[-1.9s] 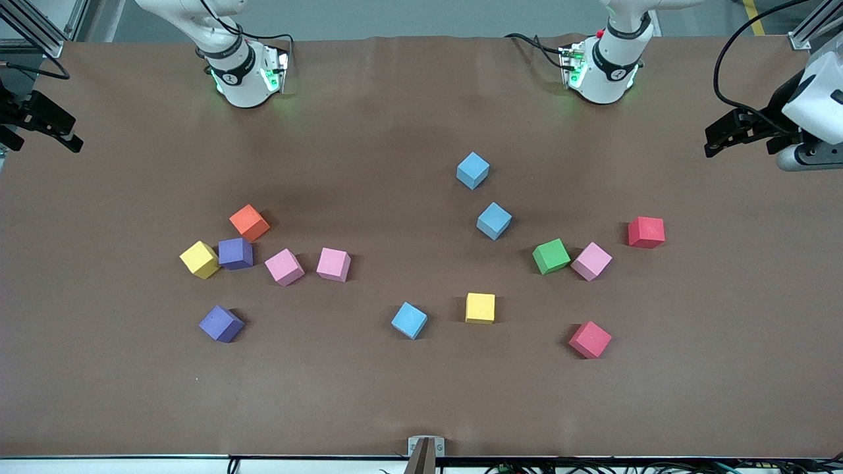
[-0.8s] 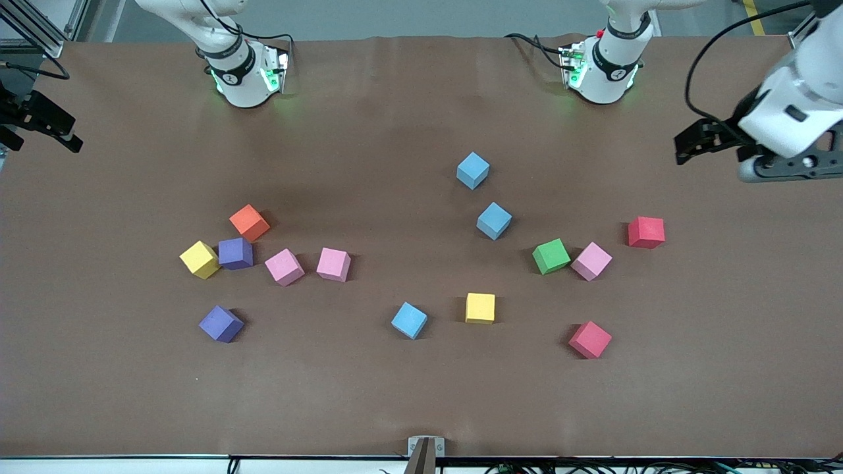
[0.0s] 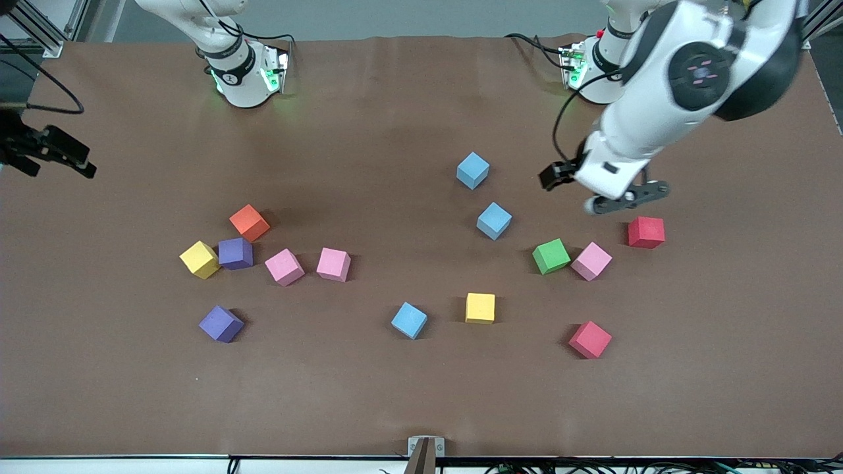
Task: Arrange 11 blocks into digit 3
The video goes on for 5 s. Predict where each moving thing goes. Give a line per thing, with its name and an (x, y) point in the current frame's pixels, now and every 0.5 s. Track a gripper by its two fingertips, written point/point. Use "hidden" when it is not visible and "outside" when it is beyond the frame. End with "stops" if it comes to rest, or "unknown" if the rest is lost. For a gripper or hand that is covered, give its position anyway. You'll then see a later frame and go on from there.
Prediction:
light blue block: (473, 170) (473, 170) (473, 170) (473, 170) (473, 170) (472, 171) (469, 175) hidden hidden (436, 163) (431, 166)
robot's left gripper: (546, 187)/(588, 176) (489, 178)/(522, 161) (468, 177)/(495, 158) (457, 173)/(480, 152) (458, 174)/(480, 154) (464, 179)/(484, 159) (461, 180)/(476, 167) (435, 166)/(455, 162) (427, 161)/(448, 163) (422, 160)/(443, 161) (419, 161)/(439, 161)
robot's right gripper: (41, 173)/(93, 174) (63, 210)/(111, 212) (85, 236)/(130, 238) (111, 244)/(152, 244) (135, 253)/(172, 242) (151, 268)/(185, 251) (166, 273)/(198, 254) (171, 275)/(201, 255) (178, 271)/(207, 251) stops

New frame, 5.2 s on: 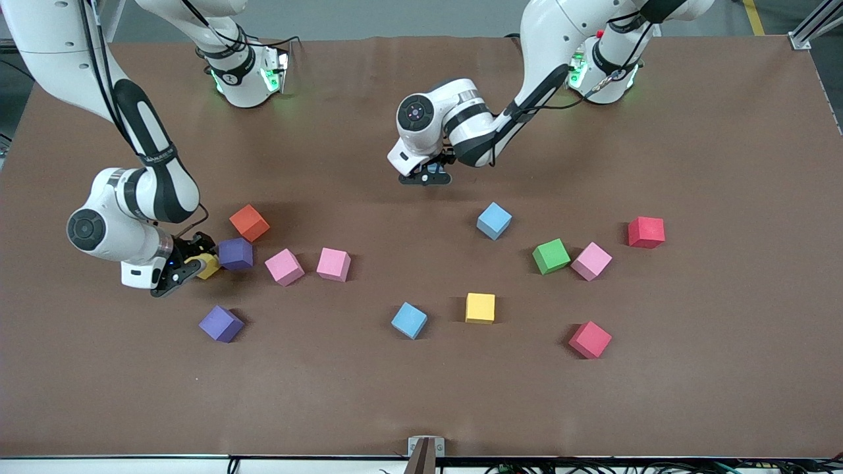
yellow block: (203, 262) (201, 264) (184, 265) (180, 262) (193, 258) (215, 246) (249, 228) (300, 205) (338, 189) (368, 179) (378, 175)
robot's left gripper: (420, 164)/(440, 164) (419, 165)/(439, 165) (419, 166)/(439, 166) (420, 171)/(440, 172) (416, 173)/(444, 173) (412, 175)/(445, 173) (430, 182)/(467, 174) (491, 210)/(531, 194) (516, 215)/(558, 203) (539, 224)/(582, 215) (531, 235)/(569, 221)
robot's right gripper: (187, 269)/(212, 251) (194, 267)/(210, 255) (172, 268)/(189, 259) (168, 264)/(187, 260) (179, 259)/(198, 259) (208, 245)/(227, 249) (227, 228)/(247, 234) (292, 201)/(311, 212) (325, 183)/(339, 199) (361, 173)/(372, 189) (373, 165)/(379, 183)

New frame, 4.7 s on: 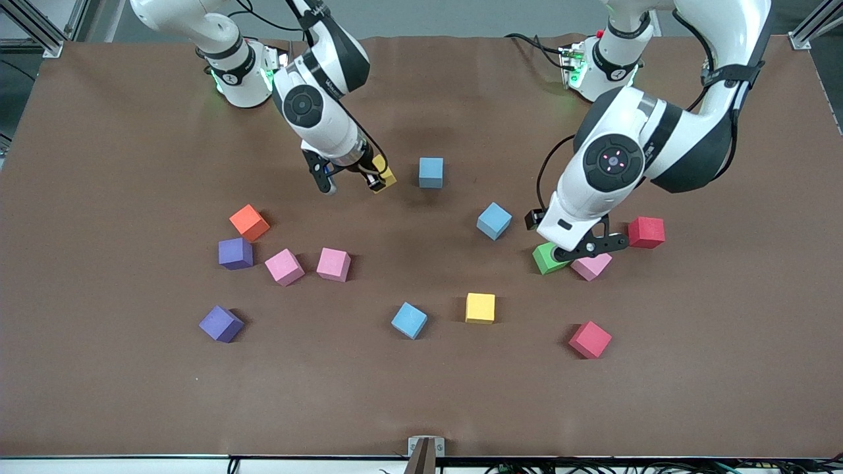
yellow block: (378, 174) (378, 176) (388, 176) (395, 173) (395, 174) (397, 175) stops
robot's left gripper: (539, 226)/(581, 217) (524, 239)/(558, 221) (502, 231)/(530, 209) (489, 228)/(512, 203) (487, 224)/(508, 197) (485, 225)/(506, 199) (485, 227)/(505, 201) (485, 230)/(504, 204) (486, 232)/(502, 208) (489, 231)/(501, 212) (489, 232)/(498, 219)
robot's right gripper: (372, 166)/(381, 183) (376, 168)/(380, 186) (385, 167)/(387, 185) (394, 164)/(395, 181) (394, 164)/(395, 182) (397, 167)/(397, 184) stops

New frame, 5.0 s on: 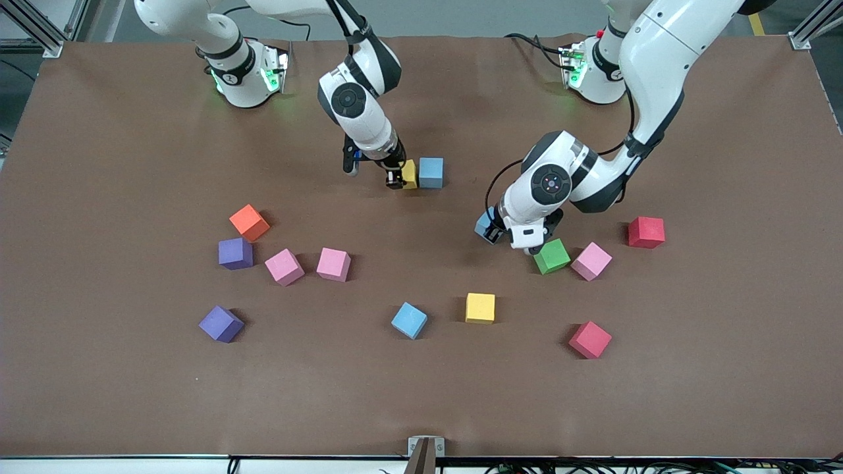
light blue block: (491, 225) (490, 230) (490, 232) (490, 232) (490, 232) (488, 230) (477, 221) (473, 201) (470, 186) (467, 178) (463, 175)
robot's left gripper: (489, 232)/(498, 218) (487, 238)/(497, 224) (487, 238)/(497, 224) (488, 238)/(497, 224) (488, 237)/(497, 223) (486, 236)/(495, 222) (475, 228)/(480, 212) (473, 208)/(473, 192) (471, 192)/(469, 176) (469, 184)/(466, 168) (463, 178)/(460, 163)
robot's right gripper: (403, 165)/(403, 183) (404, 165)/(404, 183) (407, 164)/(407, 182) (403, 156)/(405, 184) (396, 165)/(396, 198) (388, 165)/(389, 199) (334, 170)/(341, 207) (235, 216)/(253, 251) (142, 234)/(172, 264) (82, 237)/(119, 258) (54, 243)/(102, 255)

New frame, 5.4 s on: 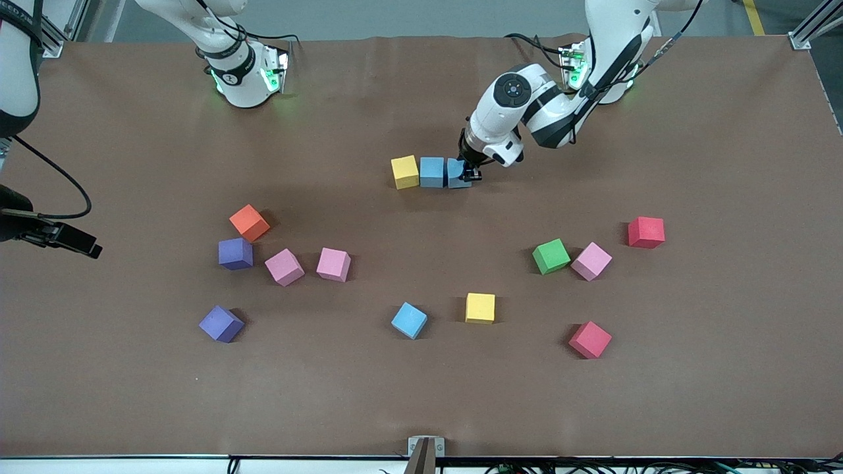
robot's left gripper: (462, 178)/(459, 163) (460, 177)/(458, 162) (458, 177)/(456, 161) (457, 177)/(455, 162) (455, 178)/(453, 163) (454, 179)/(451, 164) (452, 180)/(449, 165) (450, 184)/(447, 164) (452, 189)/(448, 158) (451, 178)/(448, 148) (453, 193)/(451, 160)
robot's right gripper: (50, 243)/(98, 253) (58, 241)/(105, 249) (108, 264)/(154, 266) (168, 291)/(208, 292) (205, 305)/(237, 312) (193, 302)/(222, 317) (202, 304)/(229, 321) (200, 317)/(226, 335) (203, 316)/(229, 334) (209, 320)/(227, 332) (211, 324)/(229, 334)

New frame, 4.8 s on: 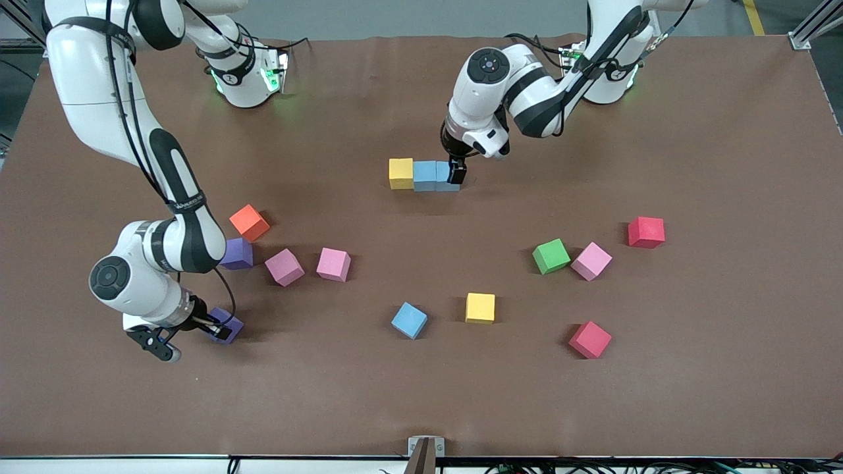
purple block: (221, 325) (222, 310) (271, 256) (344, 230) (380, 227) (401, 222) (399, 215) (398, 210) (399, 204) stops
robot's left gripper: (450, 181)/(448, 150) (470, 214)/(470, 178) (531, 249)/(537, 209) (563, 260)/(575, 221) (583, 269)/(600, 234) (598, 266)/(621, 232) (604, 259)/(633, 228) (609, 249)/(642, 219) (622, 235)/(659, 206) (631, 223)/(670, 195) (621, 220)/(662, 194)
robot's right gripper: (211, 323)/(227, 333) (207, 308)/(227, 316) (260, 258)/(284, 260) (335, 231)/(358, 231) (380, 232)/(402, 231) (393, 225)/(414, 223) (390, 220)/(410, 220) (386, 215)/(407, 215) (389, 207)/(409, 206) stops

